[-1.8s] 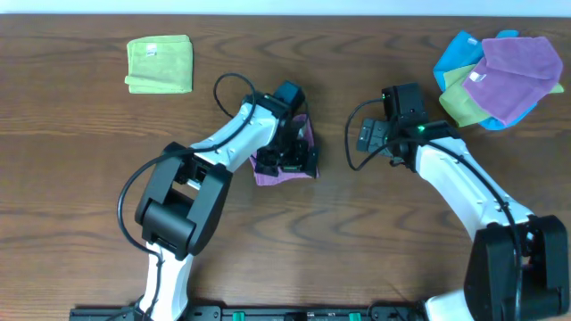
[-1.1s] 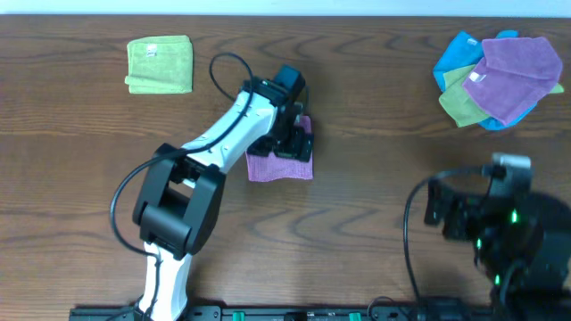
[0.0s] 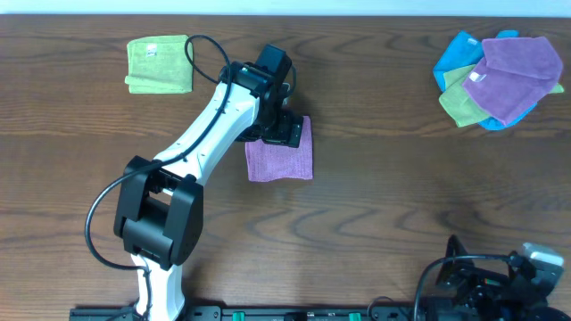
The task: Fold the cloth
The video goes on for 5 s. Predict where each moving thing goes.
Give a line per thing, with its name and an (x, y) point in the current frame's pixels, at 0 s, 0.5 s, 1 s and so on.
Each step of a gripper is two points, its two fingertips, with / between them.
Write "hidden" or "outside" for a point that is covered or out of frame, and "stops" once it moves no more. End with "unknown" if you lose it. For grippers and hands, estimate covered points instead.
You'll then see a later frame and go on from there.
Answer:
folded purple cloth: (279, 149) (279, 149) (279, 149) (279, 149) (279, 149) (279, 149) (279, 149) (279, 149) (279, 149) (281, 145) (279, 136)
robot's left gripper: (257, 138)/(296, 143) (257, 139)/(295, 144) (257, 139)/(295, 144) (257, 139)/(295, 144) (257, 151)/(300, 156) (226, 150)/(275, 144) (245, 128)/(288, 106) (243, 179)/(261, 151) (257, 200)/(266, 168) (277, 183)/(283, 150) (280, 160)/(281, 149)
robot's right gripper: (453, 237)/(508, 252) (445, 201)/(496, 215) (414, 202)/(459, 212) (400, 208)/(443, 215) stops

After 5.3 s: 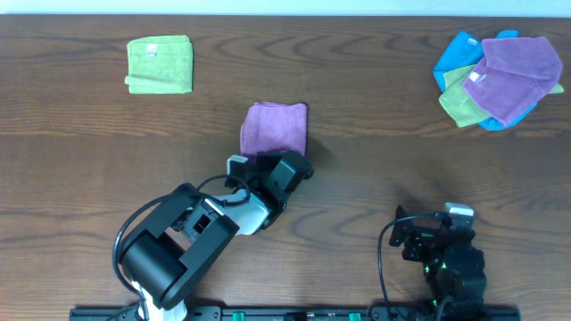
folded purple cloth: (274, 133) (228, 90) (183, 48) (137, 5) (144, 14) (151, 21) (157, 23) (161, 40) (161, 46) (161, 51) (161, 56)
robot's left gripper: (272, 155)/(272, 155) (223, 107)/(223, 106) (133, 48)/(133, 47) outside outside (149, 12)/(149, 11) (156, 14)/(156, 14) (159, 29)/(160, 28) (163, 54)/(163, 54) (151, 61)/(151, 60) (159, 74)/(159, 73)

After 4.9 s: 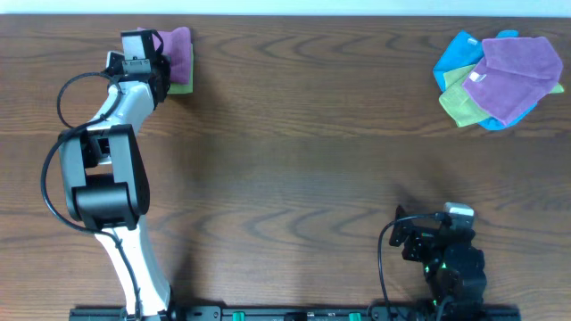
robot's left gripper: (157, 71)/(158, 70) (158, 73)/(159, 70) (153, 90)/(160, 53) (150, 39)/(159, 4) (159, 101)/(167, 64) (172, 38)/(185, 2) (160, 46)/(166, 14) (158, 29)/outside (175, 41)/(183, 10) (176, 51)/(184, 19) (144, 49)/(168, 13)

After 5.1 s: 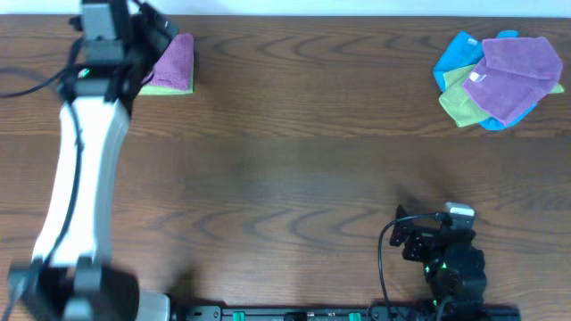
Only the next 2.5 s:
robot's left gripper: (135, 60)/(163, 24) (112, 194)/(158, 175) (135, 240)/(176, 225) (140, 237)/(183, 230) stops

